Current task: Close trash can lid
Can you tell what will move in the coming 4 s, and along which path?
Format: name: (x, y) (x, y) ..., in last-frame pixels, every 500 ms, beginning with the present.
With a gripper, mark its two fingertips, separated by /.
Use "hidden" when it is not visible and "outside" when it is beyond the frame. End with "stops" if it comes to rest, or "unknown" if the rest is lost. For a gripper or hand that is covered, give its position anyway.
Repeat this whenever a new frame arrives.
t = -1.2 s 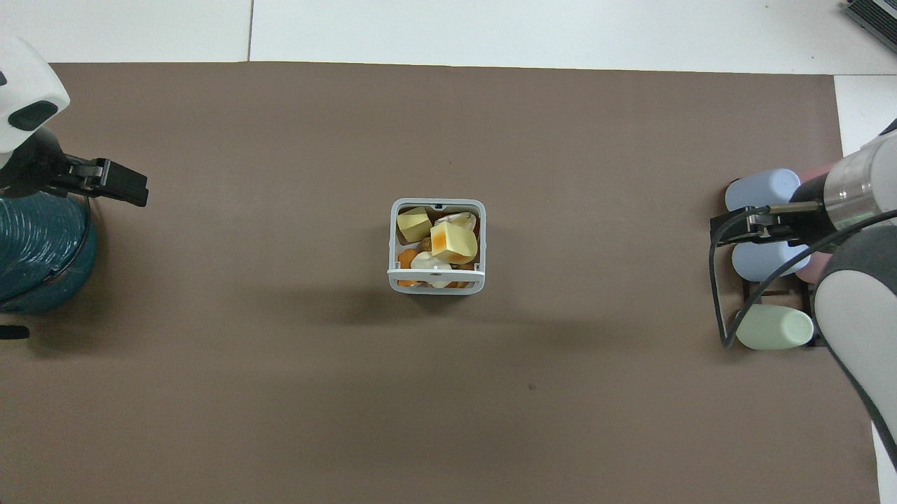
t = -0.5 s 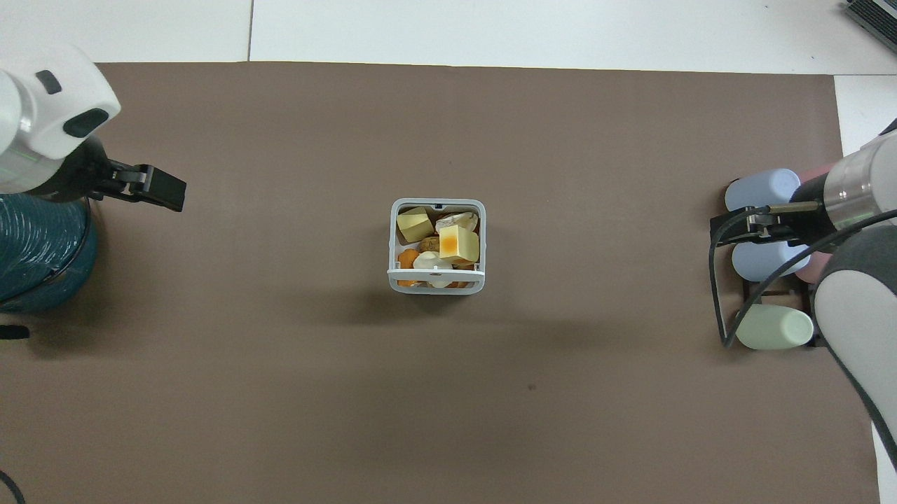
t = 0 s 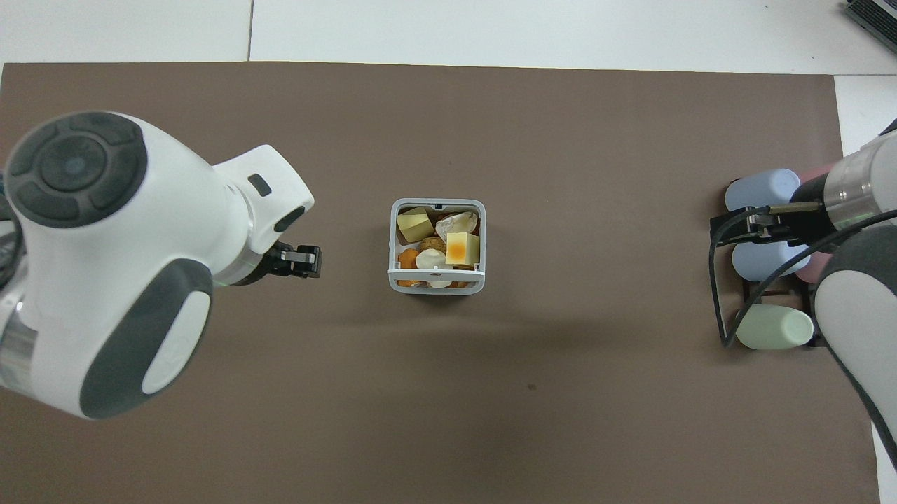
white trash can lid: (437, 276) (437, 276) (437, 265) (437, 253) stops
robot's left gripper: (300, 263)/(244, 258) (400, 312)/(370, 312) (436, 271)/(417, 271) (427, 231)/(416, 232) (435, 227)/(426, 228) (435, 230)/(424, 231) (424, 237)/(411, 238) (279, 213)/(248, 214) (137, 203)/(59, 207)

